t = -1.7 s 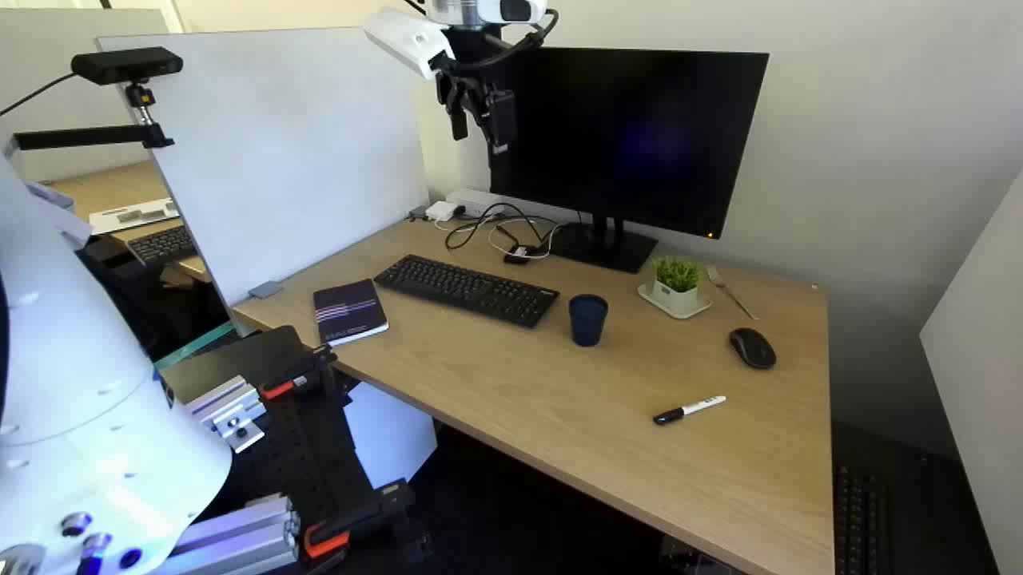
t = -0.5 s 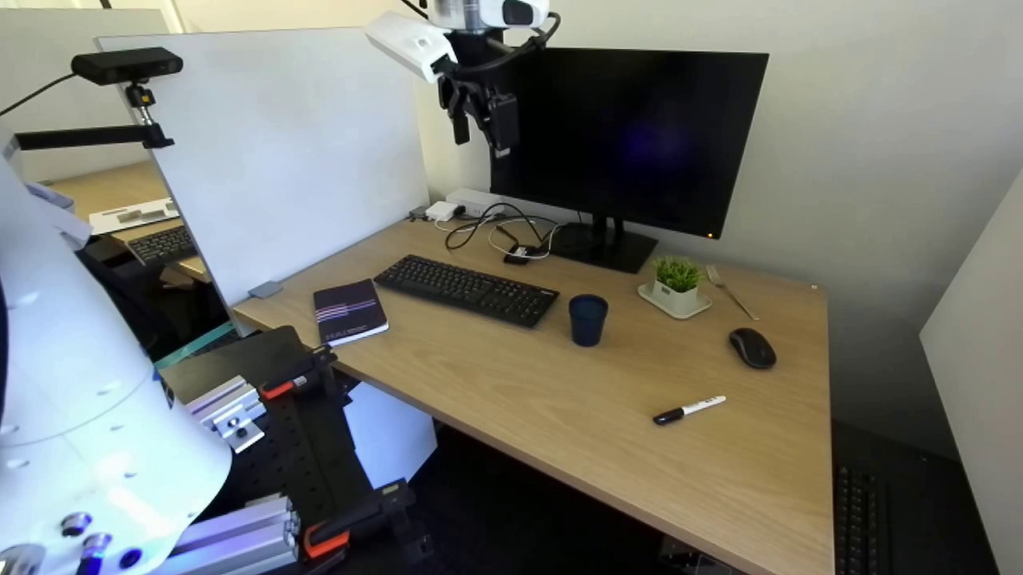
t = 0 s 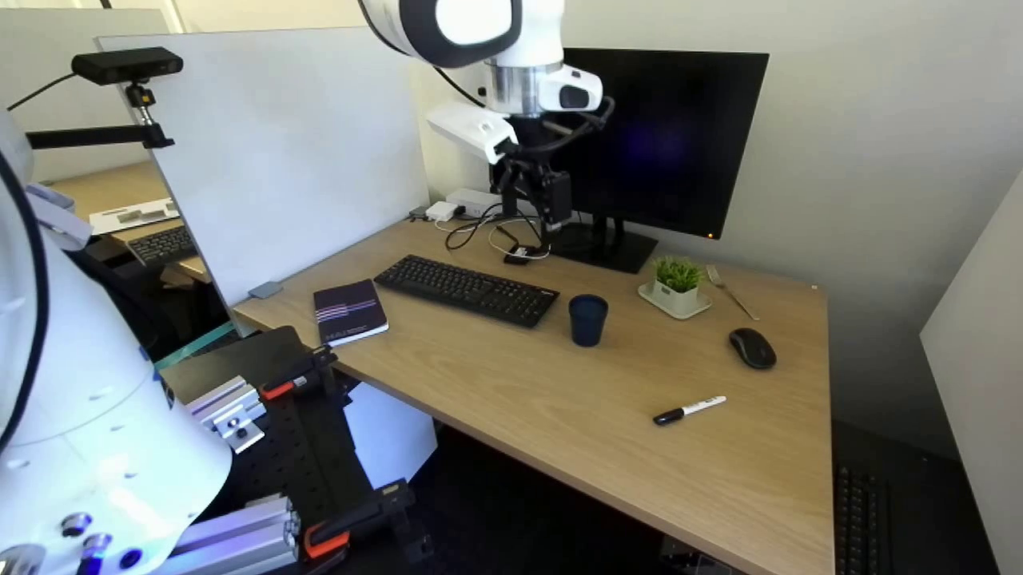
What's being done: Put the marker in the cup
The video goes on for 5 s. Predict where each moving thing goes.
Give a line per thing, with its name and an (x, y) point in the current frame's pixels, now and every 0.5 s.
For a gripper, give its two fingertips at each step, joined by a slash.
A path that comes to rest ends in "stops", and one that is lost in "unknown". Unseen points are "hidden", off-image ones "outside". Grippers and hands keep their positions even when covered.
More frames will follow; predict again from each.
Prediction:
black and white marker: (689, 410) (689, 410) (689, 410) (689, 410) (689, 410) (689, 410) (687, 406) (680, 391) (663, 329) (633, 247) (609, 220)
gripper: (550, 241)/(513, 217) (607, 323)/(574, 292) (638, 381)/(609, 345) (667, 423)/(638, 385) (685, 427)/(654, 389) (682, 428)/(650, 391) (674, 424)/(654, 401) (662, 409)/(655, 402) (647, 346)/(641, 339) (613, 241)/(609, 235) (568, 203)/(566, 197)

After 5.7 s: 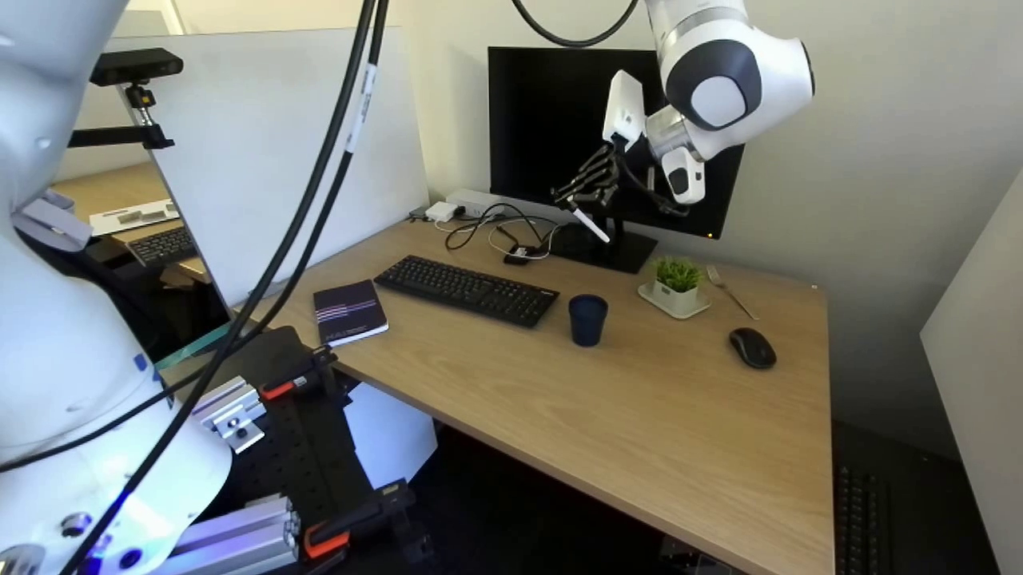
black and white marker: (583, 219) (577, 236) (569, 245) (564, 256) (558, 273) (553, 288) (567, 285) (575, 281) (572, 281) (579, 293) (585, 304)
gripper: (560, 209)/(562, 202) (558, 224)/(561, 217) (549, 233)/(553, 227) (546, 241)/(550, 235) (541, 256)/(545, 250) (535, 274)/(540, 268) (547, 272)/(552, 266) (563, 262)/(567, 255) (555, 268)/(559, 262) (547, 291)/(550, 285) (558, 298)/(563, 288)

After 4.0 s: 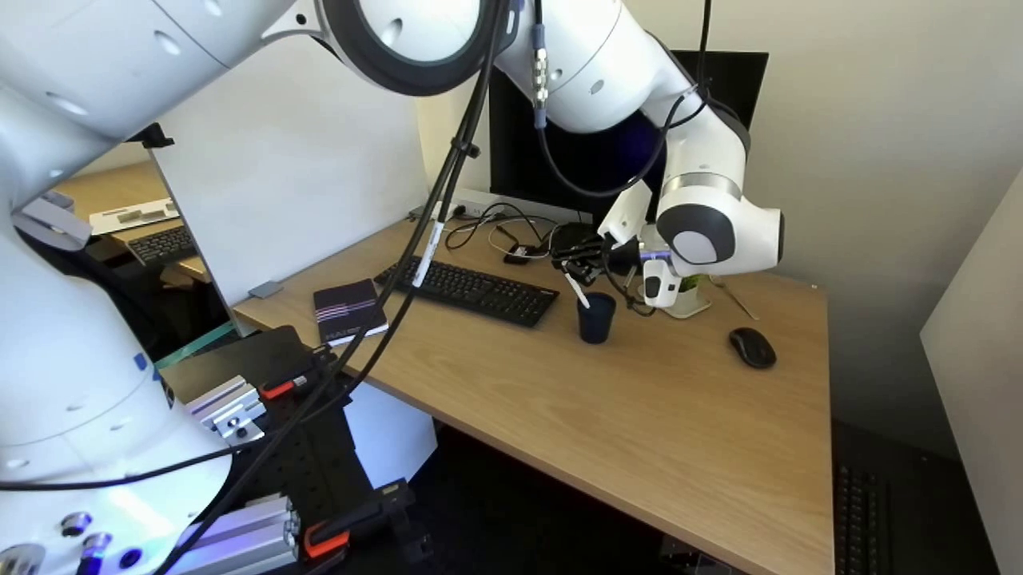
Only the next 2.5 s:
black and white marker: (572, 281) (579, 293) (585, 304) (591, 315) stops
gripper: (555, 268)/(559, 262) (547, 291)/(550, 285) (558, 298)/(563, 288) (586, 281)/(595, 253) (624, 209)/(617, 174) (622, 175)/(589, 150)

